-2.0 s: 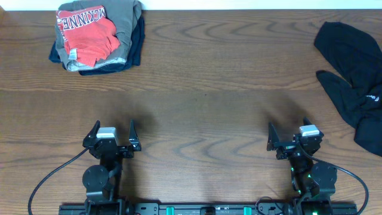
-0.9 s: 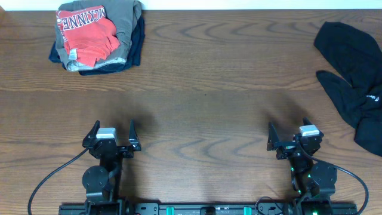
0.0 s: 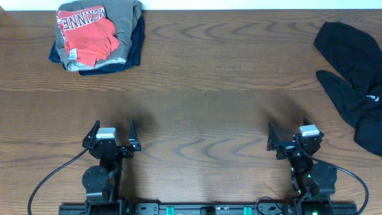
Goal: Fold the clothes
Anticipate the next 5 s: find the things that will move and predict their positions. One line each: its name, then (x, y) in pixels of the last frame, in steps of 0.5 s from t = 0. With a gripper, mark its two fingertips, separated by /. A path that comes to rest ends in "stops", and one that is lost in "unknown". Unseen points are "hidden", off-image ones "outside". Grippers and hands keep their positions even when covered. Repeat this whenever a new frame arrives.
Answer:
robot's right gripper: (271, 123)/(303, 118) (271, 123)/(303, 118) (271, 123)/(303, 118) (271, 123)/(303, 118) (271, 123)/(303, 118) (271, 123)/(303, 118) (271, 123)/(303, 118) (271, 123)/(303, 118) (275, 121)/(308, 119) (278, 119)/(311, 117) (277, 118)/(310, 115)

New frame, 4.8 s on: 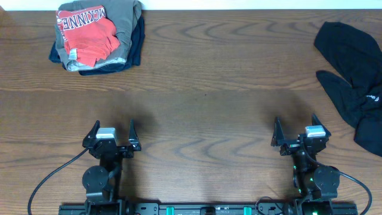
black t-shirt: (357, 85) (357, 85) (357, 85) (357, 85) (357, 85) (357, 85) (351, 82) (327, 76) (291, 82) (281, 86) (285, 91)
robot's left gripper: (100, 121)/(132, 120) (97, 111)/(131, 112) (102, 82)/(135, 84) (128, 93)/(153, 93) (131, 92)/(155, 93) (131, 91)/(155, 92) (131, 91)/(155, 92) (129, 83)/(154, 85) (122, 83)/(147, 83) (121, 80)/(147, 80) (126, 69)/(152, 72)
robot's right gripper: (277, 117)/(311, 115) (279, 110)/(314, 107) (277, 87)/(310, 83) (290, 60)/(322, 61) (331, 79)/(358, 86) (328, 91)/(347, 96) (337, 93)/(337, 93) (289, 84)/(289, 84) (216, 107)/(216, 107) (291, 72)/(291, 72) (294, 60)/(294, 60)

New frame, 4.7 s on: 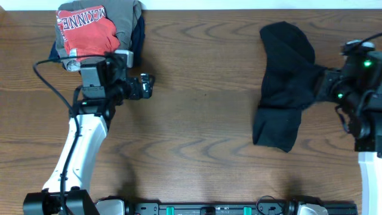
black t-shirt: (286, 85) (284, 96) (282, 106) (279, 117) (283, 114) (287, 112) (288, 111) (288, 111) (288, 110) (263, 102) (214, 86)
robot's left gripper: (128, 73)/(154, 76) (117, 66)/(144, 68) (104, 64)/(133, 66) (107, 64)/(136, 66) (160, 55)/(185, 65) (213, 55)/(234, 68) (240, 63)/(258, 80) (250, 67)/(265, 87) (247, 73)/(258, 89) (219, 74)/(220, 74) (188, 56)/(189, 56)
robot's right gripper: (323, 70)/(323, 70) (266, 64)/(266, 64) (256, 81)/(256, 81) (354, 51)/(354, 51) (351, 58)/(351, 58) (332, 53)/(353, 59) (326, 51)/(350, 56) (326, 49)/(351, 54) (327, 49)/(351, 54) (321, 49)/(342, 53) (280, 50)/(297, 52)

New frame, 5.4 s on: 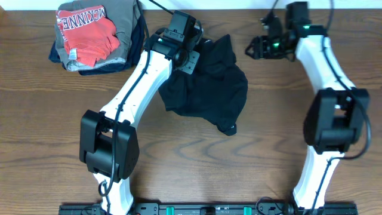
black t-shirt: (204, 82) (202, 81) (209, 62) (215, 71) (221, 81) (225, 85) (223, 84) stops
robot's left gripper: (185, 58)/(186, 59) (179, 57)/(179, 57) (133, 43)/(134, 43) (127, 47)/(128, 47) (143, 65)/(144, 66) (157, 66)/(157, 66) (152, 61)/(168, 64) (133, 65)/(162, 69) (146, 113)/(164, 116) (153, 108)/(170, 112) (161, 110)/(162, 110)
robot's right gripper: (244, 52)/(257, 52) (223, 62)/(223, 62) (299, 39)/(299, 39) (326, 50)/(326, 50) (331, 67)/(331, 67) (317, 70)/(317, 70) (297, 60)/(316, 64) (290, 51)/(313, 58) (286, 52)/(308, 58) (286, 52)/(308, 58) (281, 53)/(301, 58)

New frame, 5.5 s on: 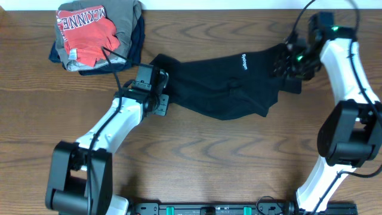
black t-shirt: (222, 83) (222, 83) (222, 84) (222, 84) (223, 85) (223, 85) (226, 86) (248, 75) (242, 80) (223, 104) (220, 115)
robot's left gripper: (158, 101)/(159, 101) (156, 100)/(157, 101) (156, 100)/(157, 101) (156, 100)/(157, 101) (156, 101)/(157, 101) (156, 101)/(157, 101) (155, 78)/(156, 78) (135, 42)/(136, 42) (93, 36)/(94, 36) (56, 51)/(57, 51) (56, 59)/(57, 59)
robot's right gripper: (268, 78)/(285, 81) (255, 106)/(270, 108) (257, 107)/(268, 110) (257, 112)/(260, 112) (253, 115)/(262, 116) (255, 117)/(255, 117) (285, 94)/(285, 94) (371, 53)/(371, 53) outside outside outside

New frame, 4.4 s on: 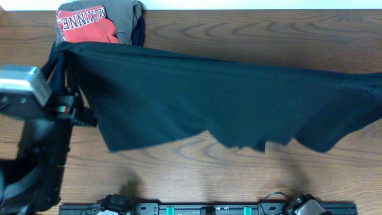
black t-shirt: (224, 100) (218, 121) (230, 93) (242, 66) (238, 67) (236, 73) (237, 77) (237, 80) (237, 79) stops
robot's left gripper: (62, 48)/(64, 48) (46, 65)/(48, 65) (121, 26)/(122, 26) (141, 5)/(142, 5) (151, 6)/(152, 6) (140, 19)/(141, 19) (141, 34)/(142, 34) (143, 45)/(143, 45) (147, 10)/(148, 11) outside (150, 36)/(151, 37)
robot's right gripper: outside outside outside (367, 28)/(367, 28) (337, 33)/(337, 33) (321, 55)/(321, 55) (306, 72)/(306, 72) stops

